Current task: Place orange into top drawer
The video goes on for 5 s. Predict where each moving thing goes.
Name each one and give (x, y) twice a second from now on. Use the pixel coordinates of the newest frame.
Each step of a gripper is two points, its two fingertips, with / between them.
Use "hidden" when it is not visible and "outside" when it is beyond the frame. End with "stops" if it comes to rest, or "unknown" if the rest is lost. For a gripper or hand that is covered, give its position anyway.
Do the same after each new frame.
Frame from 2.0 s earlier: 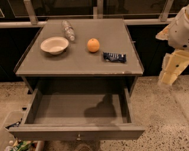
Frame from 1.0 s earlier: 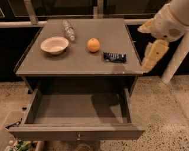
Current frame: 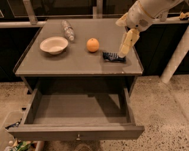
robot gripper: (116, 23)/(121, 56) (113, 26)/(117, 55) (110, 29)/(113, 54) (102, 30)/(105, 55) (90, 29)/(94, 54) (89, 31)/(93, 55) (87, 36)/(91, 58) (87, 38)/(90, 58) (86, 40)/(88, 56) (86, 41)/(87, 55) (86, 41)/(87, 54)

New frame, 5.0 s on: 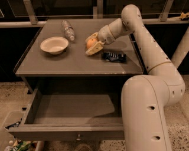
orange: (93, 45) (94, 45) (99, 44) (105, 36) (110, 43) (107, 51) (104, 60) (106, 85) (110, 93) (107, 107) (104, 116)
robot gripper: (86, 41)/(87, 54) (87, 41)/(88, 53) (91, 40)/(93, 53) (96, 31)/(97, 47) (99, 37)/(100, 55) (96, 45)/(97, 65) (92, 53)/(95, 75) (93, 76)/(95, 101) (97, 85)/(100, 109) (96, 99)/(98, 120) (95, 109)/(95, 128)

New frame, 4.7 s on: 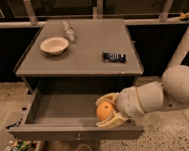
orange: (106, 112) (103, 118) (101, 117) (99, 112) (97, 106) (96, 109) (95, 113) (95, 116) (94, 116) (94, 116) (92, 116)
gray drawer: (79, 109) (79, 109) (79, 109) (79, 109) (79, 109) (79, 109) (79, 110) (79, 111) (79, 111) (79, 111) (79, 113)
robot gripper: (96, 104)/(97, 124) (94, 111)/(94, 131) (93, 110)/(92, 128) (92, 105)/(90, 122) (91, 100)/(89, 115) (90, 103)/(88, 118) (91, 107)/(88, 122) (91, 109)/(89, 123) (91, 109)/(88, 123) (91, 109)/(88, 123) (93, 104)/(89, 128)

